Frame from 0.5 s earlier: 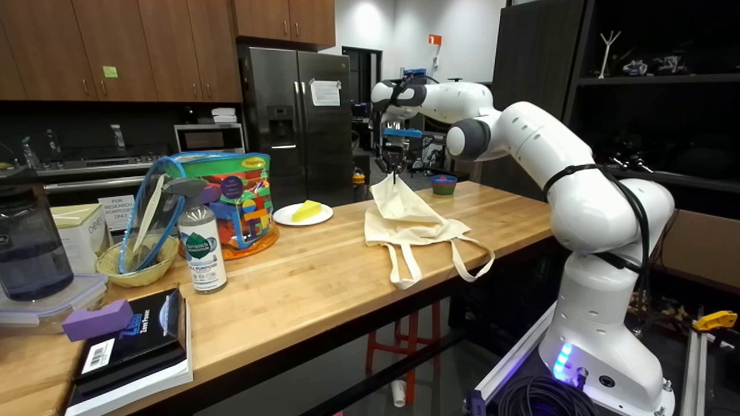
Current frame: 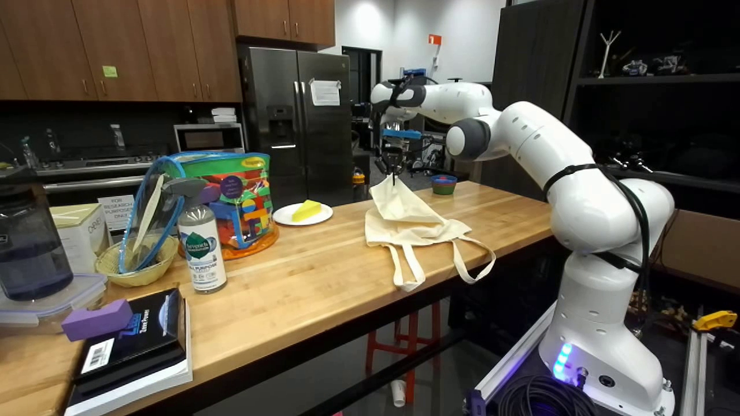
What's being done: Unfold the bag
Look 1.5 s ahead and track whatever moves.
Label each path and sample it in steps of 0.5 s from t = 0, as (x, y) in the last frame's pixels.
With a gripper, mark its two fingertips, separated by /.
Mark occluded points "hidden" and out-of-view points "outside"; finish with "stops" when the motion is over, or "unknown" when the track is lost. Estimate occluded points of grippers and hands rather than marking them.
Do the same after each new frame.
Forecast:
gripper: (393, 185)/(392, 185) (387, 191)/(386, 191) (384, 194)/(382, 194) (387, 195)/(380, 194)

